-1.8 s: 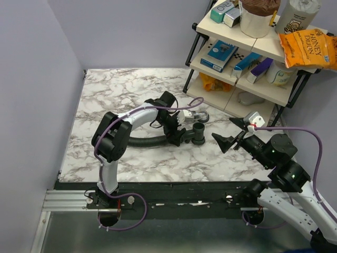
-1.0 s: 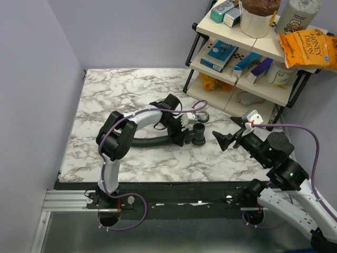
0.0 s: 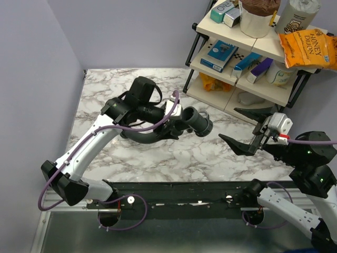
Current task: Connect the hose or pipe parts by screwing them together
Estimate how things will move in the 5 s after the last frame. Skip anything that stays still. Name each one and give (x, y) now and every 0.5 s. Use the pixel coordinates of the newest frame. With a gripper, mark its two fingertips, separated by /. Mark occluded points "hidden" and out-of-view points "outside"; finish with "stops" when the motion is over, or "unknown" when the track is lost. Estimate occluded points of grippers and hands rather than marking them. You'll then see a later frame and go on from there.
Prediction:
dark corrugated hose with tee fitting: (165, 131) (168, 136) (169, 137) (167, 133) (160, 125) (140, 126) (148, 127) (155, 132) (160, 137) (165, 143) (166, 145)
robot's left gripper: (182, 122)/(180, 138) (182, 131)/(180, 147) (184, 131)/(181, 148) (182, 122)/(182, 138) (176, 112)/(179, 128) (170, 113)/(174, 129) (169, 114)/(172, 131) (179, 133)/(177, 150) (186, 137)/(182, 152) (185, 139)/(180, 154) (180, 141)/(176, 156)
robot's right gripper: (219, 132)/(234, 107) (206, 144)/(210, 118) (194, 141)/(197, 119) (191, 129)/(195, 118) (187, 116)/(194, 113) (188, 113)/(198, 120) (204, 120)/(214, 113) (218, 144)/(224, 117) (207, 153)/(205, 129) (200, 152)/(196, 132) (196, 155)/(195, 136)

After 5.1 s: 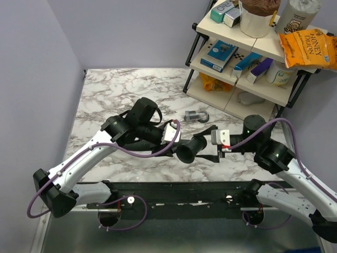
dark corrugated hose with tee fitting: (165, 145) (162, 131) (161, 123) (158, 114) (156, 114) (163, 109) (167, 117) (176, 133) (179, 133) stops
robot's left gripper: (178, 140)/(175, 156) (174, 122)/(174, 138) (174, 115)/(176, 131) (171, 111)/(175, 127) (168, 110)/(172, 125) (172, 115)/(175, 129) (169, 113)/(174, 128) (177, 130)/(177, 145) (179, 134)/(177, 149) (182, 132)/(180, 145) (182, 133)/(180, 146)
robot's right gripper: (193, 153)/(193, 134) (184, 137)/(189, 122) (186, 131)/(193, 120) (188, 128)/(195, 121) (188, 125)/(194, 122) (181, 132)/(190, 136) (196, 128)/(202, 111) (206, 137)/(209, 109) (210, 146)/(211, 118) (199, 152)/(194, 126) (194, 149)/(190, 133)

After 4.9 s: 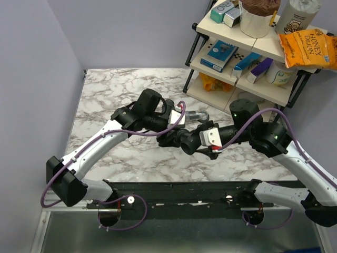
dark corrugated hose with tee fitting: (181, 131) (176, 134) (172, 133) (167, 132) (166, 141) (164, 143) (163, 144) (156, 138) (147, 132) (138, 128) (146, 124)
robot's left gripper: (182, 133)/(181, 146) (171, 127)/(172, 142) (173, 128)/(173, 128) (168, 128)/(166, 149) (175, 138)/(168, 158) (178, 144)/(173, 163) (180, 143)/(177, 157) (177, 137)/(175, 152) (169, 123)/(172, 139) (169, 123)/(172, 139) (164, 120)/(171, 132)
robot's right gripper: (194, 149)/(190, 132) (189, 144)/(190, 131) (182, 137)/(188, 130) (189, 148)/(192, 139) (192, 156)/(193, 144) (191, 155)/(192, 143) (190, 153)/(191, 142) (186, 145)/(190, 139) (193, 130)/(197, 133) (193, 126)/(200, 131) (205, 118)/(219, 118)

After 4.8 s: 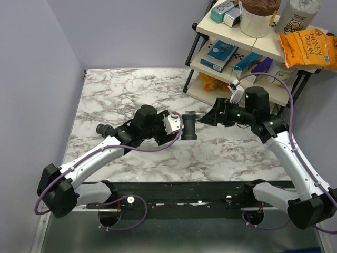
dark corrugated hose with tee fitting: (150, 130) (140, 111) (139, 119) (139, 119) (141, 119) (148, 119) (156, 119) (158, 120) (159, 121) (136, 130) (122, 141)
robot's left gripper: (169, 122)/(173, 136) (150, 96)/(161, 101) (141, 100)/(154, 98) (108, 120)/(112, 136) (102, 117)/(104, 133) (130, 142)/(122, 158) (166, 150)/(154, 163) (178, 156)/(164, 168) (177, 162)/(162, 172) (180, 151)/(176, 156) (169, 148)/(166, 158)
robot's right gripper: (201, 119)/(214, 119) (210, 125)/(225, 124) (208, 127)/(223, 127) (205, 129)/(220, 128) (204, 129)/(218, 128) (201, 132)/(214, 131) (173, 128)/(187, 127) (156, 125)/(169, 124) (179, 124)/(193, 123) (199, 122)/(214, 122) (202, 123)/(217, 123)

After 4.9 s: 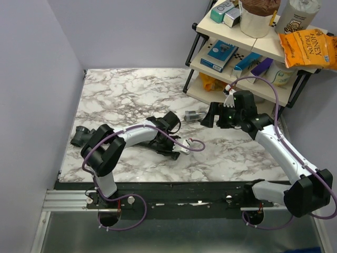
robot's left gripper: (169, 149)/(167, 156) (169, 144)/(166, 159) (160, 94)/(163, 113) (164, 136)/(164, 153) (176, 138)/(171, 154) (177, 139)/(171, 154) (179, 140)/(172, 155) (180, 141)/(173, 156) (181, 141)/(174, 155) (180, 143)/(175, 154) (179, 140)/(175, 151)
robot's right gripper: (202, 123)/(217, 123) (204, 122)/(219, 123) (206, 119)/(220, 119) (212, 117)/(226, 116) (213, 118)/(228, 117) (212, 118)/(227, 118) (211, 118)/(226, 118) (210, 119)/(225, 118) (210, 120)/(224, 119) (209, 121)/(224, 121) (204, 112)/(220, 116)

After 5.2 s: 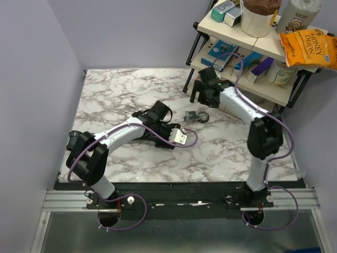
dark corrugated hose with tee fitting: (118, 139) (111, 140) (110, 140) (109, 140) (109, 140) (109, 140) (109, 140) (110, 140) stops
clear plastic elbow fitting: (197, 116) (202, 120) hidden (202, 121) (203, 123) (207, 125) hidden hidden hidden hidden (202, 130)
robot's left gripper: (175, 136)/(171, 148) (167, 140)/(164, 152) (166, 141)/(163, 153) (166, 140)/(163, 153) (165, 141)/(162, 154) (165, 141)/(162, 154) (165, 142)/(162, 154) (165, 142)/(162, 154) (165, 142)/(162, 154) (167, 141)/(164, 154) (168, 140)/(165, 153)
robot's right gripper: (193, 101)/(210, 106) (190, 113)/(207, 117) (190, 136)/(208, 135) (193, 104)/(210, 111) (197, 116)/(212, 122) (207, 134)/(222, 138) (199, 132)/(216, 129) (202, 126)/(218, 119) (198, 118)/(213, 111) (197, 125)/(207, 123) (194, 134)/(209, 130)

